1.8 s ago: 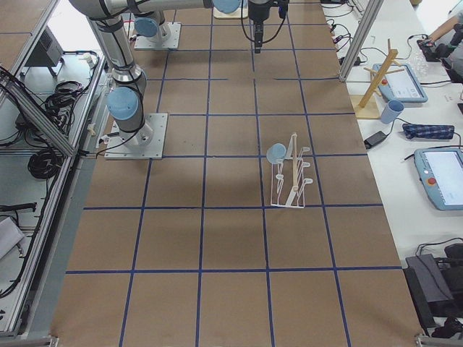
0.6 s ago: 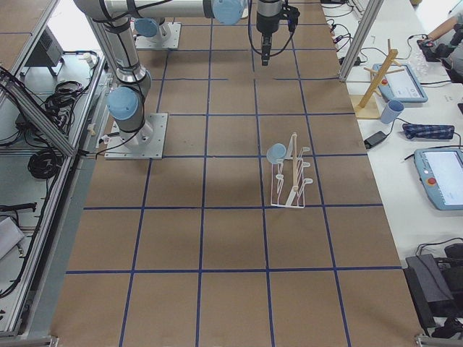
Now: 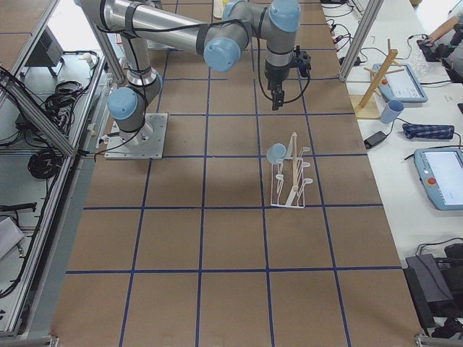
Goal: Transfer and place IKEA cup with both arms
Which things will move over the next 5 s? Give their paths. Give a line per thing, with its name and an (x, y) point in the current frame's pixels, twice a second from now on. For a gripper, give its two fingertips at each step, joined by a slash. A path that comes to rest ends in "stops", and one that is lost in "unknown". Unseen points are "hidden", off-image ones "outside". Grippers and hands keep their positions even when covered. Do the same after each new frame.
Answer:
light blue cup: (276, 153) (276, 153) (276, 153) (276, 153) (276, 153) (276, 153) (277, 153) (277, 153) (275, 149) (272, 140) (268, 131)
robot's right gripper: (271, 90)/(275, 109) (272, 124)/(282, 142) (273, 138)/(284, 156) (274, 141)/(285, 159) (275, 140)/(286, 158) (275, 141)/(286, 159) (275, 143)/(286, 160) (276, 145)/(285, 159) (277, 145)/(285, 158) (276, 138)/(285, 151) (268, 121)/(277, 134)

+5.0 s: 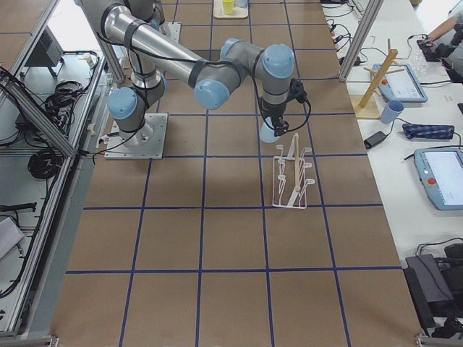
robot's left gripper: outside outside/(248, 1) outside outside outside outside outside outside outside outside outside
robot's right gripper: (267, 120)/(277, 134) (257, 83)/(265, 98) (254, 36)/(260, 54) outside/(258, 15) outside outside outside outside outside outside outside

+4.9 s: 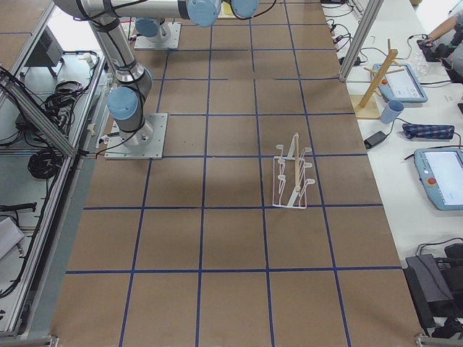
robot's left gripper: outside outside outside outside (256, 4)/(256, 4) (249, 3)/(249, 3) outside (244, 1)/(244, 1) (245, 4)/(245, 4) (242, 6)/(242, 6) (242, 8)/(242, 9)
robot's right gripper: outside outside outside/(243, 3) (227, 21)/(237, 42) (240, 52)/(243, 70) (256, 53)/(256, 68) (261, 49)/(260, 64) stops

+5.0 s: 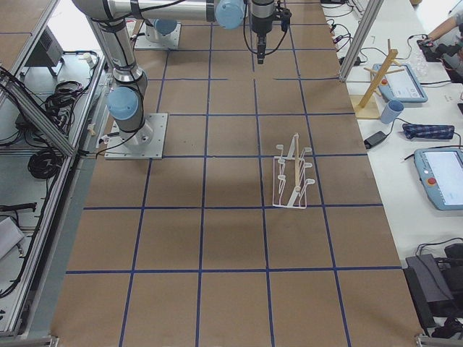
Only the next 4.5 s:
robot's left gripper: (242, 7)/(242, 9) outside/(242, 5) outside outside outside stops

